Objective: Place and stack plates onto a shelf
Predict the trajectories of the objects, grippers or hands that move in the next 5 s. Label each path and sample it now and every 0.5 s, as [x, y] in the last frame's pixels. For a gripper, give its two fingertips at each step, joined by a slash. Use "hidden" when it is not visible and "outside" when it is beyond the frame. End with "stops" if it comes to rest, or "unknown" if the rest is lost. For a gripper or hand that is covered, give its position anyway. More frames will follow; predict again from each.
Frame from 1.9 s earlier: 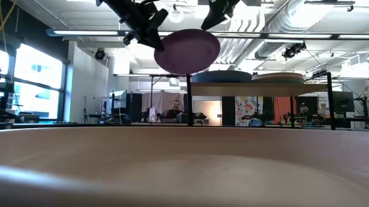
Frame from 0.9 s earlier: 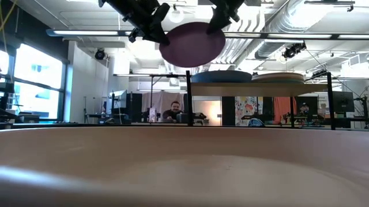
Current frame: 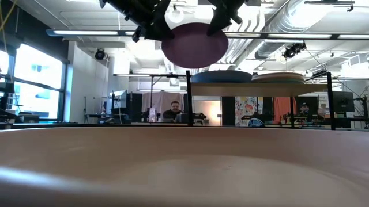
purple plate: [195, 46] [205, 46] [213, 46] [217, 49] [216, 58] [221, 64] [222, 67] [222, 69] [222, 70] stops
robot's left gripper: [171, 41]/[175, 38] [164, 26]/[168, 22] [157, 13]/[161, 9] [155, 21]/[158, 18] [153, 25]/[156, 23] [151, 27]/[154, 26] [151, 27]/[154, 26] [152, 27]/[154, 25] [152, 27]/[154, 25] [151, 27]/[154, 25] [149, 32]/[151, 30]
robot's right gripper: [209, 35]/[209, 35] [217, 36]/[217, 36] [232, 40]/[232, 40] [236, 50]/[236, 50] [235, 62]/[235, 62] [241, 68]/[241, 68] [242, 70]/[242, 70] [241, 71]/[243, 71] [240, 69]/[244, 71] [242, 69]/[246, 71] [238, 47]/[242, 51]

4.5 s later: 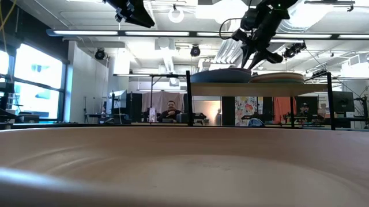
robot's left gripper: [151, 27]/[154, 25] [149, 32]/[151, 30] [146, 35]/[148, 34] [148, 36]/[150, 32] [145, 35]/[148, 28] [133, 36]/[136, 28] [131, 31]/[134, 22] [130, 29]/[133, 20] [130, 29]/[133, 21] [130, 29]/[134, 21] [132, 35]/[135, 27]
robot's right gripper: [242, 69]/[246, 71] [238, 47]/[242, 51] [246, 24]/[249, 30] [258, 22]/[260, 28] [292, 27]/[290, 33] [323, 43]/[316, 49] [330, 64]/[318, 69] outside/[349, 69] outside outside outside

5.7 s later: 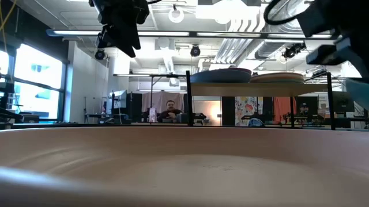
dark teal plate: [367, 97] [348, 75] [297, 53] [236, 44] [216, 39] [216, 28] [218, 35] [219, 58] [220, 68] stops
robot's left gripper: [135, 57]/[139, 50] [134, 55]/[138, 47] [137, 58]/[139, 52] [140, 65]/[141, 61] [138, 70]/[139, 67] [132, 74]/[132, 72] [130, 75]/[130, 73] [129, 75]/[129, 73] stops
robot's right gripper: outside [350, 70]/[350, 70] [300, 58]/[300, 58] [253, 52]/[253, 52] [242, 52]/[242, 52] [236, 40]/[236, 40] [243, 37]/[243, 37] [243, 58]/[243, 58] [245, 68]/[245, 68] stops

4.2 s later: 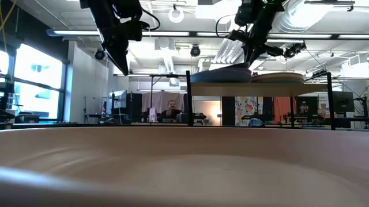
robot's left gripper: [127, 76]/[127, 74] [127, 76]/[127, 74] [127, 76]/[127, 74] [127, 76]/[128, 74] [127, 76]/[128, 74] [122, 77]/[122, 75] [119, 77]/[119, 75] [112, 76]/[113, 73] [107, 71]/[109, 67] [96, 63]/[98, 58] [79, 55]/[80, 47]
robot's right gripper: [246, 68]/[246, 68] [246, 69]/[246, 69] [246, 69]/[246, 69] [243, 68]/[247, 69] [248, 67]/[252, 68] [247, 61]/[251, 63] [245, 44]/[250, 47] [244, 24]/[249, 29] [252, 29]/[259, 39] [256, 36]/[263, 47] [256, 36]/[264, 46]

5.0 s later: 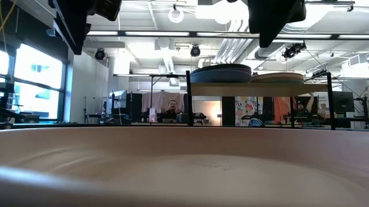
pale pink plate: [193, 170] [193, 170] [193, 170] [193, 170] [193, 170] [193, 170] [193, 170] [195, 164] [219, 121] [219, 29] [204, 32]
robot's left gripper: [79, 55]/[80, 47] [70, 43]/[69, 33] [75, 39]/[74, 27] [79, 40]/[79, 29] [81, 41]/[80, 30] [81, 41]/[80, 30] [84, 41]/[83, 31] [84, 41]/[83, 31] [84, 41]/[83, 31] [96, 44]/[96, 37] [128, 52]/[130, 53]
robot's right gripper: [256, 36]/[264, 46] [251, 29]/[260, 41] [243, 29]/[252, 41] [249, 59]/[258, 69] [257, 102]/[266, 108] [263, 140]/[271, 139] [270, 155]/[277, 154] [274, 147]/[274, 147] [259, 85]/[259, 85] [245, 37]/[245, 37] [232, 33]/[232, 33]

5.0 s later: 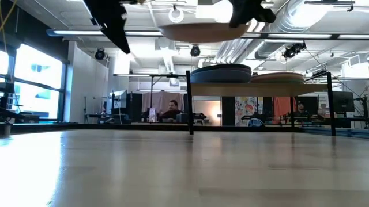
pale pink plate: [204, 32] [216, 47] [221, 55] [217, 62] [219, 65] [221, 65] [221, 66] [222, 66] stops
robot's left gripper: [128, 52]/[130, 53] [131, 61]/[132, 64] [131, 70]/[132, 72] [125, 75]/[126, 76] stops
robot's right gripper: [232, 33]/[232, 33] [240, 46]/[240, 46] [246, 54]/[246, 54] [243, 61]/[243, 61] [245, 66]/[245, 66] [246, 66]/[246, 66] [243, 64]/[248, 66] [247, 64]/[253, 66] [246, 62]/[251, 64] [250, 56]/[256, 58] [248, 57]/[254, 59]

